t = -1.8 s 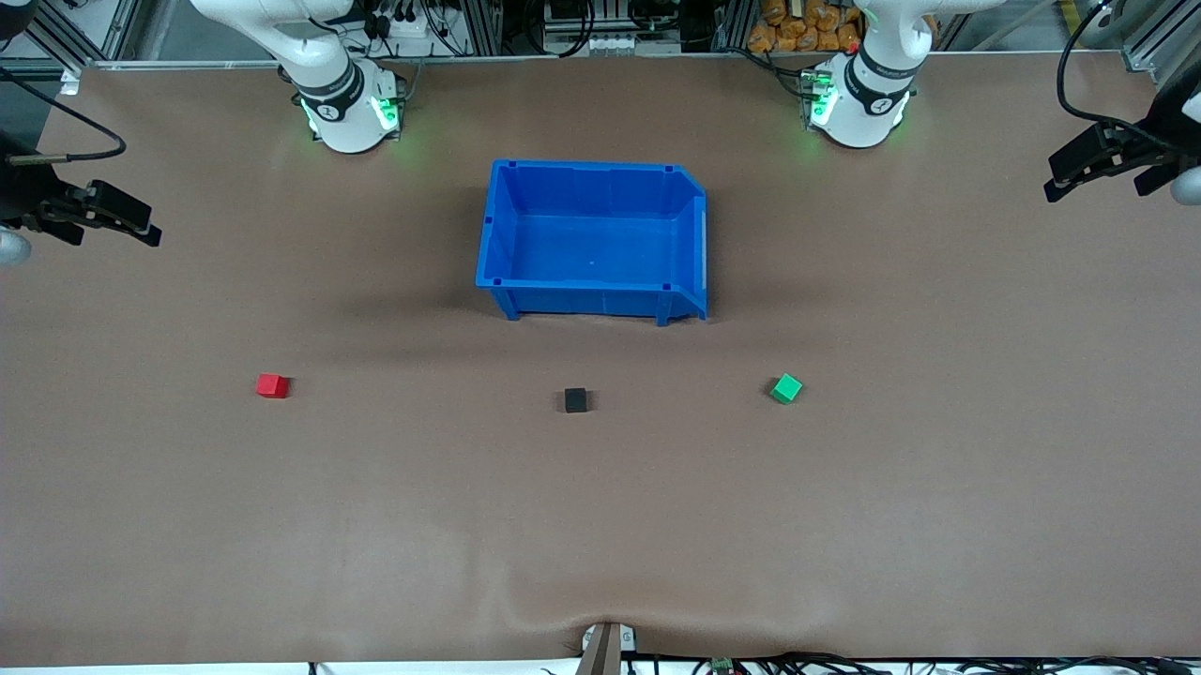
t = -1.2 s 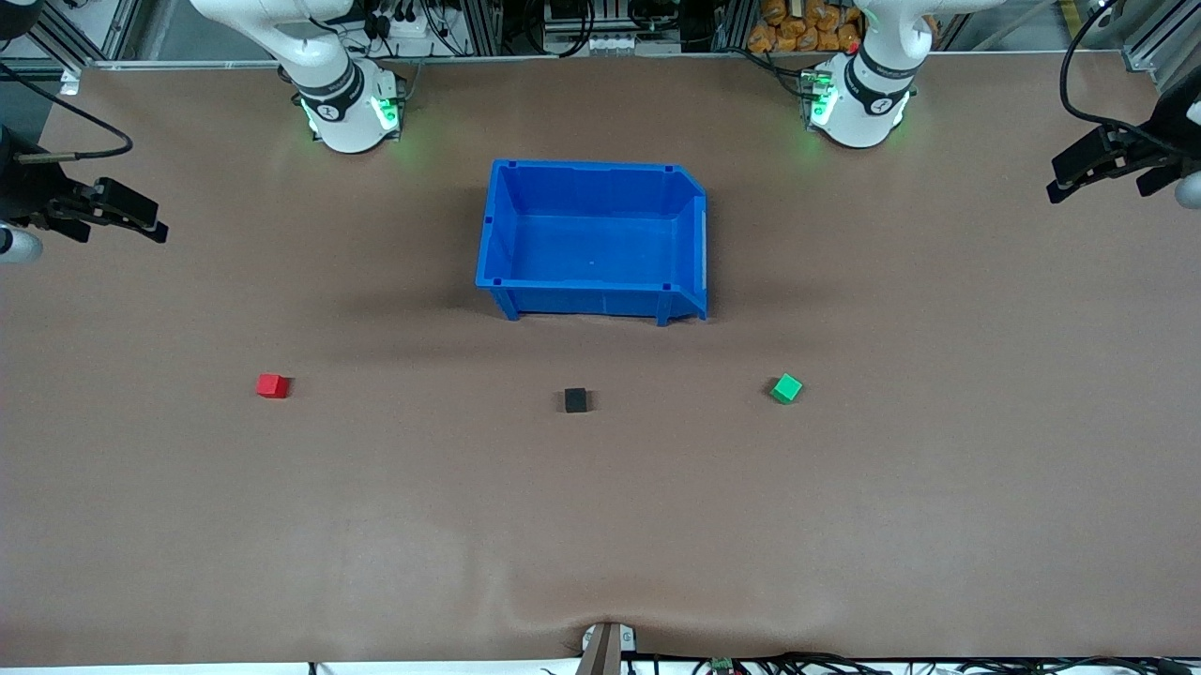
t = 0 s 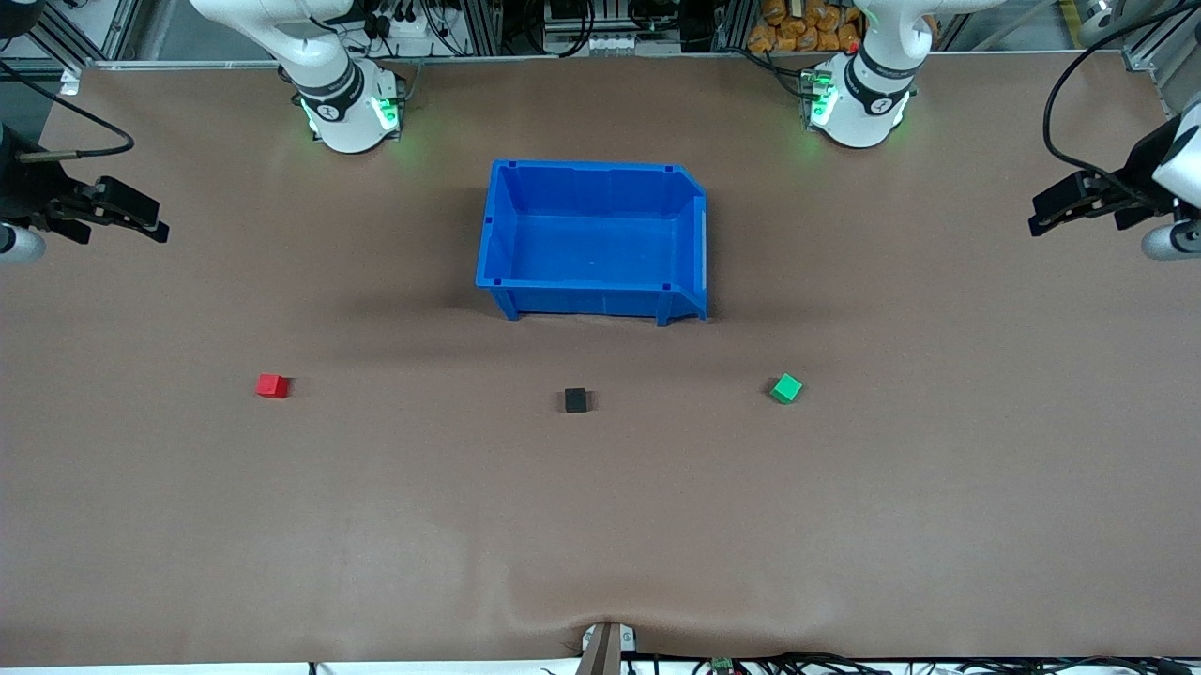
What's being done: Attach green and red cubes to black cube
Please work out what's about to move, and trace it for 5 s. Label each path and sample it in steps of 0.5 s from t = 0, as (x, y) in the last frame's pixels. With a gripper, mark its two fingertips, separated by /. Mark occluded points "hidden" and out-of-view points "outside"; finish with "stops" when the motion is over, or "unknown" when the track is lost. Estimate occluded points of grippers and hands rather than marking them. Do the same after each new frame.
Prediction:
robot's left gripper: (1040, 234)/(1121, 227) (999, 275)/(1074, 268) (932, 304)/(999, 298) (891, 329)/(951, 319) (838, 361)/(888, 339) (805, 383)/(845, 355) (800, 397)/(826, 367) (793, 405)/(815, 373) (792, 404)/(811, 373) (794, 402)/(807, 379) (795, 406)/(804, 388)
robot's right gripper: (92, 236)/(164, 235) (88, 237)/(160, 236) (91, 239)/(163, 238) (85, 240)/(157, 240) (90, 253)/(160, 255) (109, 296)/(174, 301) (161, 362)/(218, 368) (197, 400)/(248, 399) (233, 387)/(281, 385) (244, 381)/(291, 379) (262, 379)/(283, 378)

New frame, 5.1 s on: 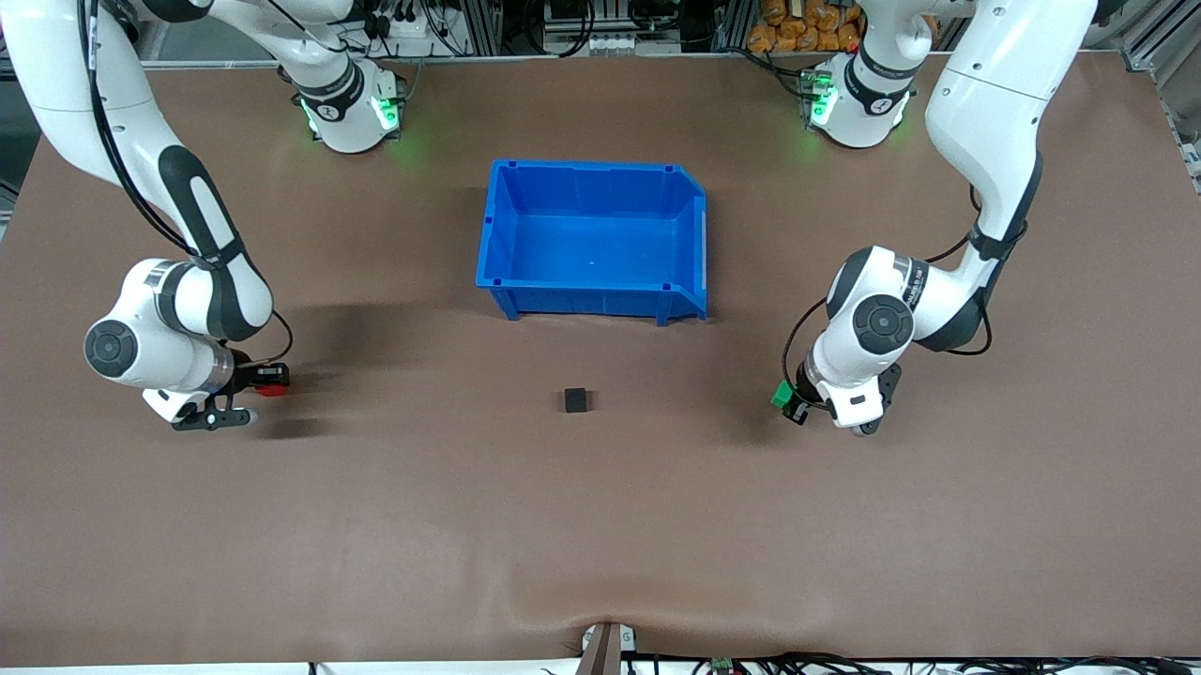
red cube: (272, 386) (259, 403) (274, 414) hidden hidden hidden hidden hidden hidden hidden hidden
green cube: (784, 394) (762, 401) (726, 401) (672, 399) (638, 398) (619, 399) (608, 398) (601, 396) (597, 396) (593, 392) (582, 386)
robot's left gripper: (796, 408)/(804, 390) (773, 414)/(779, 395) (739, 413)/(742, 393) (677, 405)/(679, 384) (648, 408)/(647, 387) (633, 410)/(632, 389) (622, 403)/(621, 383) (616, 399)/(616, 380) (610, 402)/(610, 382) (605, 398)/(604, 378) (597, 393)/(597, 372)
robot's right gripper: (263, 377)/(283, 375) (249, 400)/(268, 389) (264, 418)/(277, 399) (342, 420)/(350, 399) (416, 417)/(422, 396) (448, 413)/(455, 392) (463, 412)/(469, 392) (471, 412)/(478, 391) (492, 413)/(500, 393) (505, 412)/(513, 392) (507, 410)/(515, 391)

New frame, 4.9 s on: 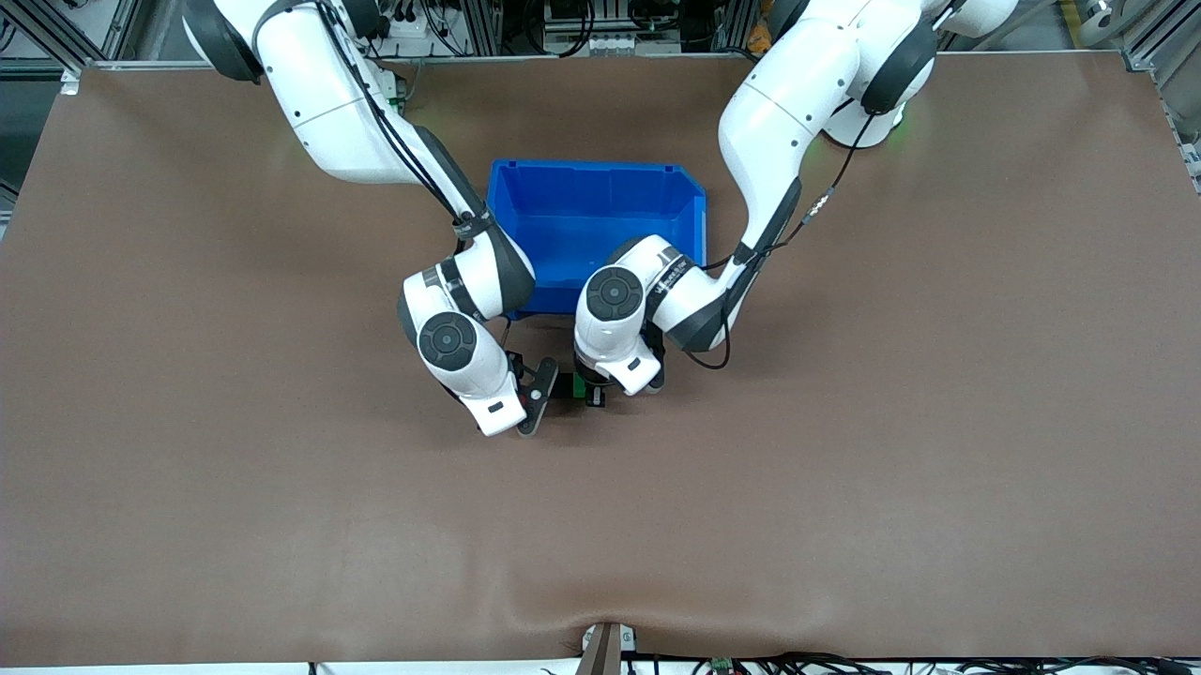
robot's left gripper: (596, 391)/(596, 372) (599, 409)/(598, 369) (635, 412)/(641, 358) (706, 392)/(728, 334) (855, 323)/(896, 267) (934, 265)/(986, 215) (1019, 254)/(1093, 225) (1033, 226)/(1115, 210) (1014, 201)/(1093, 186) (1002, 180)/(1081, 171) (1017, 172)/(1098, 165)
robot's right gripper: (508, 410)/(515, 391) (508, 411)/(515, 391) (525, 402)/(531, 382) (535, 395)/(541, 376) (534, 403)/(545, 364) (506, 425)/(523, 378) (378, 456)/(412, 409) (234, 413)/(276, 371) (125, 326)/(185, 295) (73, 291)/(148, 273) (82, 237)/(155, 231)

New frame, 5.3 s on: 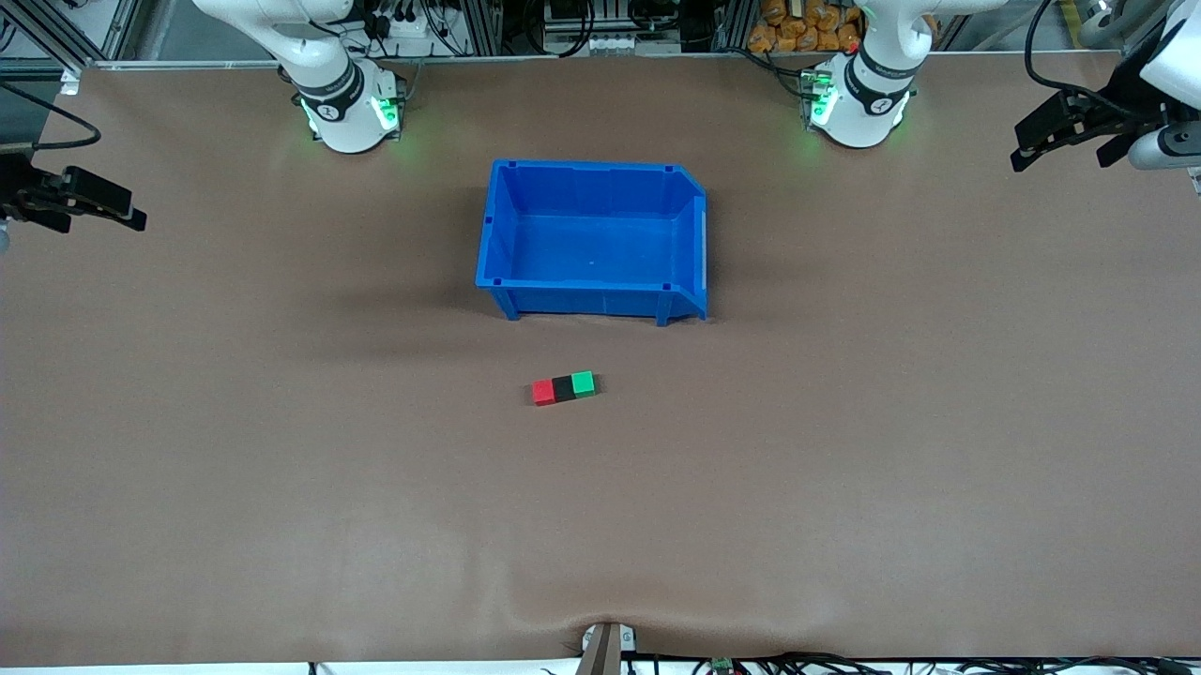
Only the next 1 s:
robot's right gripper: (73, 225)/(143, 223) (54, 235)/(128, 234) (49, 236)/(125, 235)

